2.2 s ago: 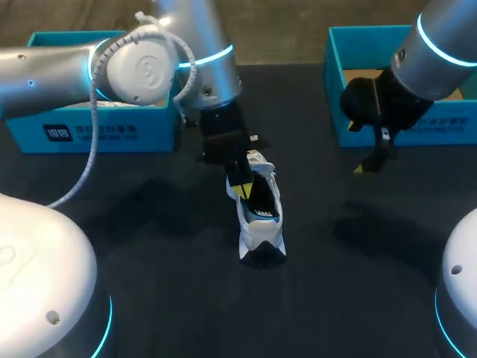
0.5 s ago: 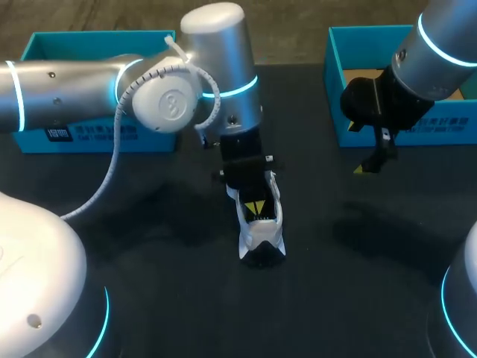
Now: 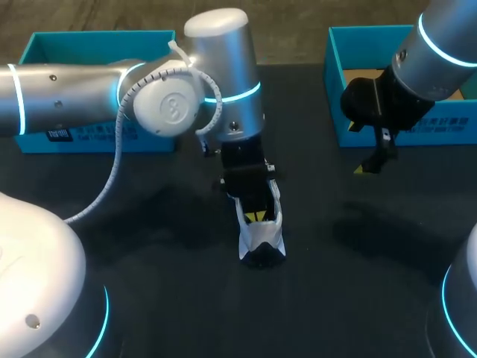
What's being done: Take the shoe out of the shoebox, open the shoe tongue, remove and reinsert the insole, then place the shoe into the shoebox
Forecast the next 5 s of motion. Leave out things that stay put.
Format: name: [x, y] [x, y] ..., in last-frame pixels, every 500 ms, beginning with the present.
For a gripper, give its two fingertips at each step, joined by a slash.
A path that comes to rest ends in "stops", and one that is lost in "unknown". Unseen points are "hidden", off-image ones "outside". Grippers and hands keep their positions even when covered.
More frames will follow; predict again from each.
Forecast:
robot's left gripper: [258, 221]/[257, 221] [256, 228]/[255, 228] [264, 225]/[263, 225] [260, 233]/[259, 234] [258, 224]/[258, 224] [261, 216]/[261, 216] [259, 230]/[259, 230] [258, 224]/[257, 224] [256, 208]/[256, 208] [256, 202]/[256, 202] [255, 199]/[254, 199]

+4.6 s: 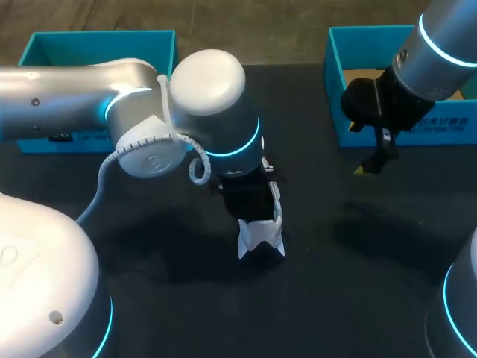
robot's left gripper: [256, 202]/[255, 202] [254, 198]/[253, 198] [263, 197]/[249, 199] [272, 195]/[233, 199] [272, 190]/[233, 192] [274, 174]/[234, 177] [265, 157]/[235, 160] [256, 164]/[242, 165] [257, 176]/[241, 175] [259, 179]/[243, 179] [264, 182]/[248, 182]

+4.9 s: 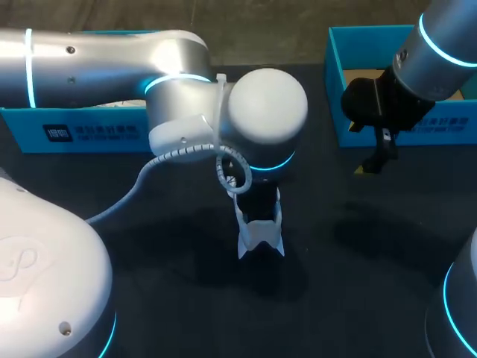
robot's left gripper: [262, 187]/[246, 186] [259, 173]/[244, 173] [264, 179]/[249, 179] [265, 173]/[245, 176] [270, 166]/[230, 174] [265, 158]/[227, 172] [255, 146]/[227, 172] [249, 159]/[239, 195] [246, 186]/[243, 224] [261, 208]/[257, 246] [257, 218]/[256, 255]

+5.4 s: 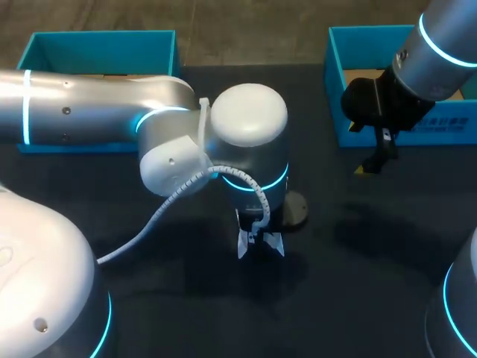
white sneaker: [256, 207] [256, 207] [256, 205] [247, 185] [238, 149] [225, 121] [214, 105] [197, 87] [151, 57] [102, 36] [72, 23]
robot's left gripper: [261, 226]/[261, 263] [263, 237]/[264, 259] [261, 248]/[262, 257] [253, 230]/[255, 238] [247, 195]/[249, 204] [235, 166]/[237, 175] [231, 162]/[232, 171] [193, 129]/[193, 138] [141, 93]/[140, 100] [88, 70]/[86, 77] [53, 55]/[51, 61]

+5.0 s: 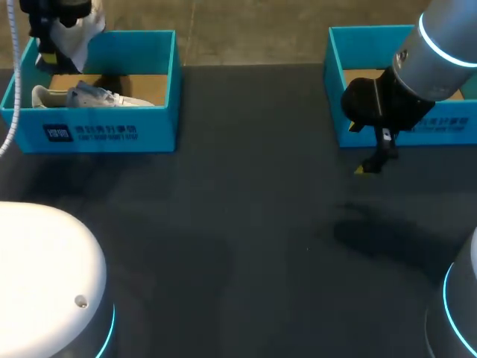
white sneaker: [72, 23] [63, 18] [54, 13] [65, 15] [69, 20] [71, 20] [72, 22] [76, 30] [82, 38] [88, 46] [93, 54]
robot's left gripper: [53, 55]/[51, 61] [33, 45]/[31, 50] [36, 42]/[34, 47] [41, 42]/[38, 47] [22, 38]/[14, 41] [10, 25]/[0, 25] [8, 24]/outside [16, 28]/[7, 27] [21, 29]/[12, 29] [29, 42]/[20, 41] [41, 54]/[33, 53]

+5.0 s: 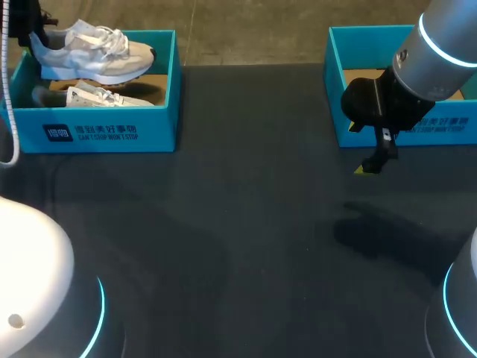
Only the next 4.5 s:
white sneaker: [93, 54] [98, 58] [104, 67] [107, 69] [109, 71] stops
robot's left gripper: [41, 54]/[33, 53] [47, 56]/[40, 56] [54, 64]/[47, 64] [62, 71]/[54, 70] [68, 75]/[53, 73] [74, 62]/[43, 60] [66, 49]/[32, 50] [48, 56]/[12, 58] [40, 72]/[2, 73] [41, 78]/[4, 78]

